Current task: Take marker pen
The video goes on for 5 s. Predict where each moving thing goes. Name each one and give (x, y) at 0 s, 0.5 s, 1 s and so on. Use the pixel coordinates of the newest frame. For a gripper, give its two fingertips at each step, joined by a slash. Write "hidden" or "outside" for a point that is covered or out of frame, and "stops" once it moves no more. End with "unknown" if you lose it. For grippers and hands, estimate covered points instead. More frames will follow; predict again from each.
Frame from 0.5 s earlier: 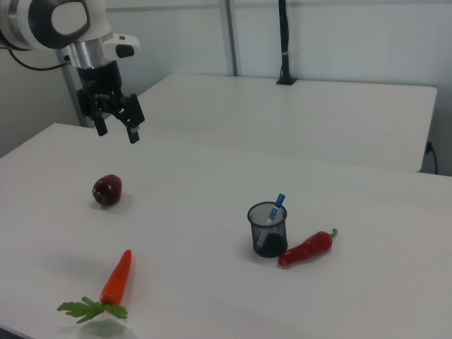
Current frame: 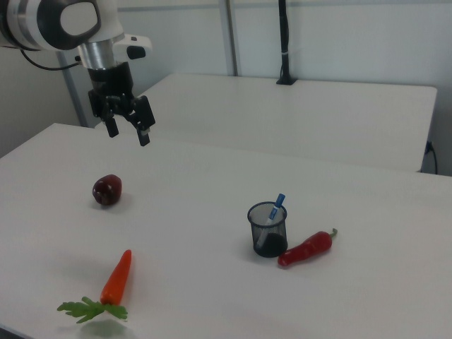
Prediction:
blue and white marker pen: (270, 222) (270, 222) (270, 222) (270, 222) (270, 222) (270, 222) (271, 222) (273, 213) (271, 195) (257, 168) (201, 175)
gripper: (145, 144)/(116, 137) (195, 149)/(167, 139) (246, 166)/(219, 154) (278, 186)/(251, 174) (287, 199)/(267, 190) (286, 205)/(275, 200) (284, 204)/(277, 201) (284, 201)/(279, 198) (284, 174)/(279, 172) (267, 143)/(262, 141) (207, 148)/(202, 146)

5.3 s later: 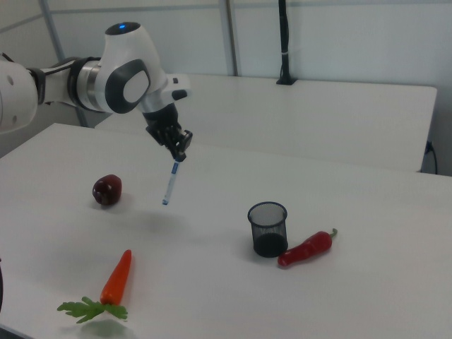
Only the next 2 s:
blue and white marker pen: (172, 179) (168, 194) (163, 209) (159, 221) (159, 221)
gripper: (182, 160)/(177, 159) (167, 186)/(162, 184) (171, 199)/(160, 195) (175, 185)/(150, 179) (152, 154)/(124, 150)

